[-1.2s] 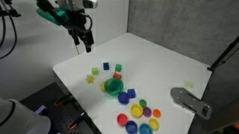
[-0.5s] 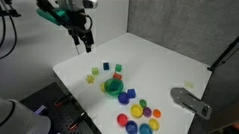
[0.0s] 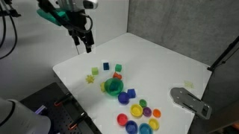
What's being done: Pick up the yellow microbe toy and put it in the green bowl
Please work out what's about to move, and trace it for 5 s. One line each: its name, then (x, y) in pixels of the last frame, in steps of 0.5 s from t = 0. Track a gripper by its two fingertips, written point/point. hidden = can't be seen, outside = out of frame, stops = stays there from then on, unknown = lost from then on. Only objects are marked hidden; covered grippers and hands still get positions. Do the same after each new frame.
yellow microbe toy: (90, 79) (90, 79) (90, 79) (90, 79) (90, 79) (90, 79) (90, 79) (90, 79) (90, 79) (92, 78) (100, 74)
gripper: (88, 53)/(78, 46) (94, 54)/(84, 48) (95, 61)/(86, 55) (94, 69)/(85, 63) (94, 69)/(85, 64) (94, 73)/(85, 69) (93, 76)/(85, 72) (93, 79)/(85, 75) (92, 80)/(86, 77) (93, 78)/(90, 76) (100, 74)/(96, 73)

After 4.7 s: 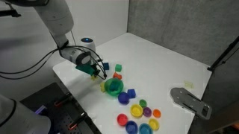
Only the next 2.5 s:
yellow microbe toy: (94, 77) (103, 74) (116, 85) (116, 87) (116, 88) (117, 89)
gripper: (95, 77)/(92, 75) (104, 73)/(100, 72) (115, 77)/(109, 73) (114, 76)/(106, 70) (107, 70)/(99, 63) (102, 53)/(92, 46)

